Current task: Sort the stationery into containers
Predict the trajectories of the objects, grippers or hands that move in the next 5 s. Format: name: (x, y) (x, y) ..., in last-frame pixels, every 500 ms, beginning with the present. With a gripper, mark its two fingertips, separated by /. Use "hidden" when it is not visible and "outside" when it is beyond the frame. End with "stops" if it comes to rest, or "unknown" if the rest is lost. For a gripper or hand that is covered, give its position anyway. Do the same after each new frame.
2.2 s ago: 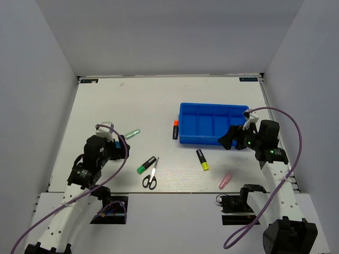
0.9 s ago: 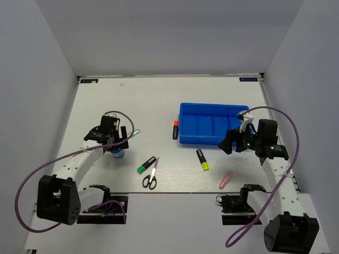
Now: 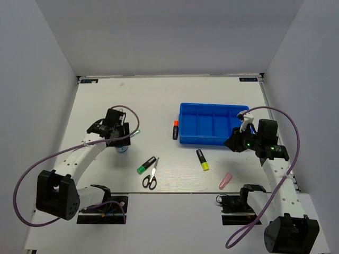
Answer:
small round blue jar: (121, 146) (158, 121) (187, 113) (188, 119) (189, 124) stops
translucent green tube: (132, 134) (132, 134) (132, 134) (132, 134) (132, 134) (132, 134) (132, 134) (132, 134) (142, 133) (167, 131) (192, 129)
robot's left gripper: (114, 144)/(127, 143) (169, 101)/(181, 103) (183, 113)/(194, 114) (183, 115)/(194, 116) (188, 112)/(195, 113) (139, 120)/(149, 119) (129, 133)/(138, 137) (127, 134)/(134, 139) (129, 135)/(132, 137) (173, 115)/(176, 116) (206, 121)/(210, 121)
robot's right gripper: (224, 142)/(227, 141) (226, 142)/(226, 142) (226, 142)/(226, 142) (226, 142)/(227, 142) (226, 142)/(228, 142) (226, 142)/(228, 142) (225, 143)/(227, 142) (225, 143)/(227, 142) (225, 143)/(227, 142) (228, 142)/(228, 142) (230, 140)/(234, 139)

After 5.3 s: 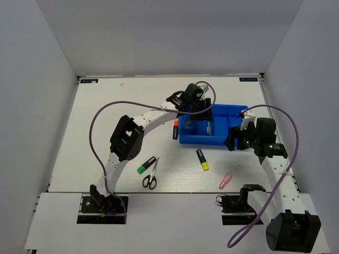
translucent pink tube: (225, 181) (225, 181) (225, 181) (227, 180) (225, 173) (226, 138) (216, 121) (207, 124) (201, 129) stops
green-capped black highlighter: (147, 165) (147, 165) (147, 165) (147, 165) (147, 165) (147, 165) (147, 165) (147, 165) (147, 165) (147, 163) (171, 136)
robot's left gripper: (204, 120)/(213, 120) (177, 129)/(192, 136) (126, 159)/(142, 163) (126, 159)/(142, 163) (127, 160)/(142, 164) (127, 161)/(142, 165) (126, 163)/(141, 167) (129, 161)/(142, 167) (135, 163)/(145, 168) (142, 162)/(147, 164) (162, 136)/(166, 138)
robot's right gripper: (225, 142)/(237, 138) (222, 170)/(222, 161) (229, 187)/(225, 177) (225, 186)/(223, 180) (220, 181)/(219, 178) (221, 136)/(222, 133) (206, 110)/(208, 108) (202, 122)/(209, 118) (209, 117)/(209, 117) (213, 126)/(214, 125) (220, 132)/(220, 132)

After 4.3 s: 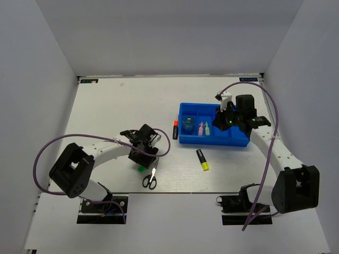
green-capped black highlighter: (147, 165) (147, 160) (202, 104) (219, 116) (219, 122) stops
robot's left gripper: (138, 162)/(148, 167) (143, 160)/(148, 163) (199, 105)/(204, 106) (219, 120)/(223, 119) (220, 118)/(228, 116) (208, 120)/(211, 120) (148, 146)/(162, 146) (143, 150)/(157, 151) (141, 152)/(155, 152) (141, 152)/(155, 152) (154, 140)/(166, 140)
robot's right gripper: (212, 123)/(212, 123) (210, 131)/(222, 123) (227, 133)/(227, 133) (239, 135)/(239, 135) (230, 137)/(240, 136) (217, 148)/(217, 148) (201, 166)/(205, 161) (202, 163)/(207, 158) (200, 165)/(203, 161) (198, 162)/(200, 158) (215, 131)/(219, 128)

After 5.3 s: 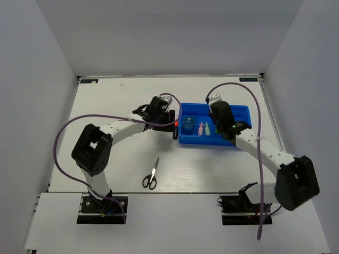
robot's left gripper: (165, 129)/(175, 130) (168, 126)/(178, 127) (168, 130)/(176, 131) (170, 131)/(178, 132) (165, 131)/(172, 132) (160, 131)/(169, 132) (160, 129)/(167, 131) (160, 132)/(163, 133) (158, 129)/(166, 135) (158, 123)/(163, 131) (162, 124)/(167, 132)
robot's right gripper: (222, 120)/(226, 118) (218, 122)/(230, 118) (218, 123)/(231, 120) (219, 123)/(232, 121) (219, 123)/(231, 121) (219, 123)/(232, 121) (220, 123)/(233, 122) stops

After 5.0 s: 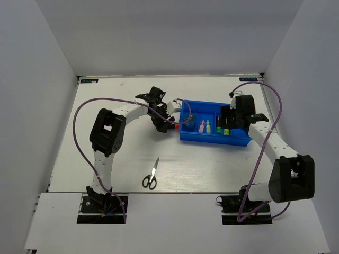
orange-capped black highlighter: (169, 126) (169, 125) (164, 129) (162, 115) (215, 112) (229, 115) (224, 122) (222, 125) stops
robot's left gripper: (162, 124)/(166, 132) (165, 126)/(166, 129) (156, 131)/(158, 135) (152, 121)/(155, 124) (212, 118)/(215, 118) (226, 122)/(229, 121) (220, 123)/(227, 122) (206, 133)/(206, 133) (129, 173)/(137, 176) (134, 175)/(142, 177) (138, 178)/(145, 180)
robot's right gripper: (222, 124)/(234, 123) (221, 124)/(234, 123) (222, 122)/(235, 121) (225, 125)/(231, 123) (240, 116)/(253, 117) (246, 117)/(260, 119) (248, 117)/(261, 120) (230, 127)/(231, 127) (213, 138)/(218, 132) stops

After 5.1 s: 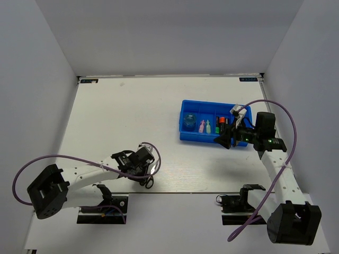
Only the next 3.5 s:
black-handled scissors: (150, 175) (169, 156) (196, 132) (235, 117) (242, 109) (242, 117) (239, 124) (238, 128)
robot's left gripper: (139, 178)/(144, 180) (147, 176)/(147, 176) (191, 135)/(192, 136) (231, 119)/(231, 119) (238, 117)/(238, 117) (239, 122)/(239, 122) (238, 122)/(238, 122) (194, 126)/(209, 132)
robot's right gripper: (214, 139)/(219, 133) (213, 141)/(222, 131) (239, 124)/(239, 124) (268, 118)/(268, 118) (269, 119)/(269, 119) (270, 120)/(270, 120) (270, 120)/(270, 120) (245, 118)/(263, 121)

